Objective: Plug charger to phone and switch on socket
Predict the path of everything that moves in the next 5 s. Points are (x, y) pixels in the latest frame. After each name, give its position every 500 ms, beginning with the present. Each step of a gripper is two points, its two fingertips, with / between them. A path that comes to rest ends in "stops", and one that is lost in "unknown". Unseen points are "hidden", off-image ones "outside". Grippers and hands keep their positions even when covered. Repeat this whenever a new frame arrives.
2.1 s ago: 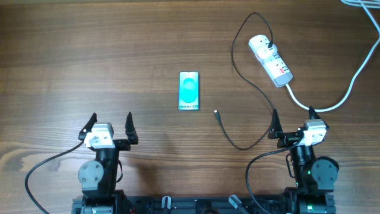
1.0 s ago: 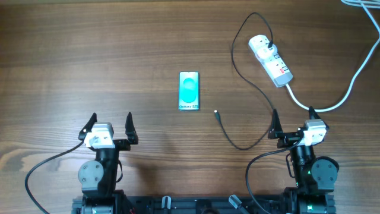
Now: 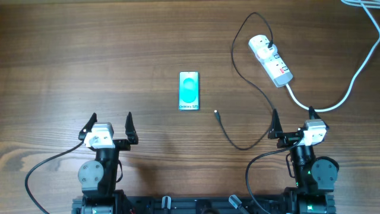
robot's left gripper: (96, 114)/(129, 113) (96, 114)/(129, 113) (122, 111)/(151, 121) (80, 92)/(126, 113) (124, 30)/(159, 33) (168, 72)/(199, 73) (176, 80)/(204, 77) (176, 87)/(203, 87) (175, 92)/(201, 93) (177, 91)/(203, 90) (180, 90)/(200, 90)

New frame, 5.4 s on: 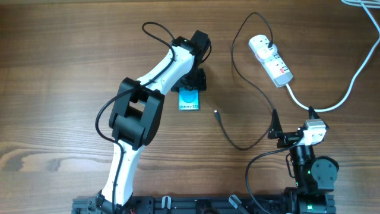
blue-screen Galaxy phone: (189, 91) (189, 92) (188, 94) (188, 95) (189, 95) (188, 94) (187, 90) (187, 77) (188, 64) (188, 56) (184, 54)
robot's left gripper: (181, 91)/(199, 91) (179, 97)/(197, 97) (179, 96)/(197, 96) (177, 97)/(203, 96) (178, 95)/(201, 95) (181, 96)/(197, 95) (178, 88)/(196, 87) (185, 77)/(200, 69) (187, 66)/(190, 47) (184, 64)/(185, 40) (182, 63)/(182, 39)
robot's right gripper: (275, 110)/(308, 107) (275, 110)/(308, 107) (275, 110)/(308, 107) (275, 110)/(308, 107) (275, 110)/(308, 107) (275, 110)/(308, 107) (275, 110)/(308, 107) (275, 110)/(308, 107) (273, 109)/(306, 104) (253, 136)/(259, 119) (247, 102)/(256, 94)

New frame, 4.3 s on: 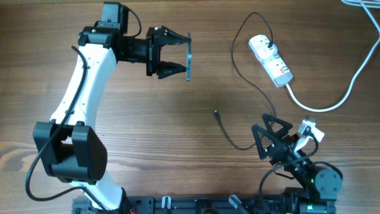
robot's left gripper: (188, 66)/(190, 43) (182, 63)/(182, 39) (182, 63)/(182, 39) (183, 63)/(184, 40) (183, 64)/(184, 40) (183, 64)/(184, 41) (183, 64)/(184, 41) (182, 64)/(183, 40) (181, 63)/(182, 34) (181, 56)/(181, 40) (181, 50)/(181, 46)
robot's right gripper: (254, 125)/(264, 115) (258, 111)/(272, 108) (199, 105)/(231, 97) (171, 51)/(203, 48) (173, 59)/(198, 57) (175, 59)/(193, 57) (175, 58)/(189, 57) (183, 56)/(184, 56) (196, 51)/(196, 52) (180, 53)/(180, 54) (178, 49)/(180, 57)

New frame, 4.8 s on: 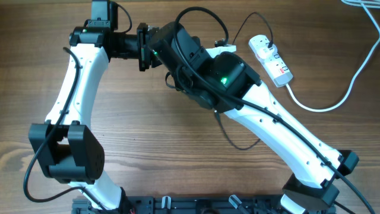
blue-screen Galaxy phone: hidden hidden hidden (92, 68) (92, 66) (92, 66) (92, 66) (92, 66) (92, 66) (95, 62) (117, 46)
robot's left gripper: (181, 54)/(181, 42) (181, 49)/(181, 48) (169, 55)/(170, 54) (98, 73)/(99, 73) (98, 71)/(98, 70) (98, 71)/(98, 70) (98, 71)/(98, 70) (98, 71)/(98, 70) (98, 71)/(98, 70) (98, 71)/(98, 70) (128, 47)/(129, 47)
robot's right gripper: (179, 53)/(179, 54) (174, 28)/(187, 57) (229, 74)/(269, 73) (213, 125)/(236, 119) (204, 128)/(230, 119) (210, 123)/(224, 118) (212, 123)/(222, 119) (216, 121)/(223, 118) (218, 123)/(222, 121) (218, 122)/(221, 121) (209, 118)/(210, 117)

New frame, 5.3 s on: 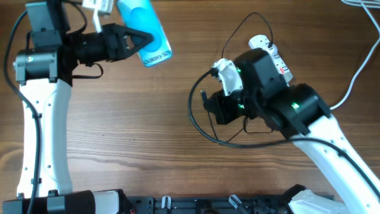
blue-screen Galaxy phone: (144, 30) (179, 39) (183, 44) (183, 45) stops
black charger cable: (236, 80) (231, 78) (232, 75) stops
robot's left gripper: (152, 38)/(152, 38) (186, 48)/(187, 48) (187, 53)/(187, 53) (188, 54)/(189, 54) stops
robot's right gripper: (206, 105)/(206, 104) (194, 105)/(194, 105) (195, 99)/(195, 99) (193, 98)/(193, 97) (192, 96)/(193, 95) stops

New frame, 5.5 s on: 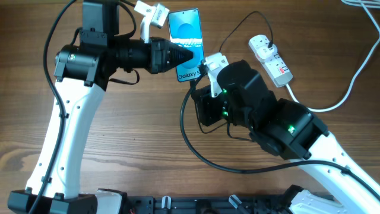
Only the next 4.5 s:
blue-screen Galaxy phone: (186, 45) (183, 42) (183, 49) (197, 80) (195, 89) (197, 93) stops
black charger cable: (230, 73) (230, 73) (229, 74) (231, 83) (231, 85) stops
robot's left gripper: (191, 54)/(191, 55) (189, 53)/(189, 53) (186, 58)/(187, 58) (199, 86)/(199, 86) (196, 96)/(197, 96) (187, 99)/(195, 98) (150, 76)/(178, 72) (125, 56)/(158, 47) stops
robot's right gripper: (194, 94)/(194, 93) (192, 90)/(192, 90) (187, 87)/(220, 74) (233, 64)/(267, 71) (231, 68)/(264, 74) (232, 73)/(266, 79) (246, 76)/(278, 81) (300, 30)/(329, 41) (281, 54)/(306, 60) (278, 54)/(302, 61)

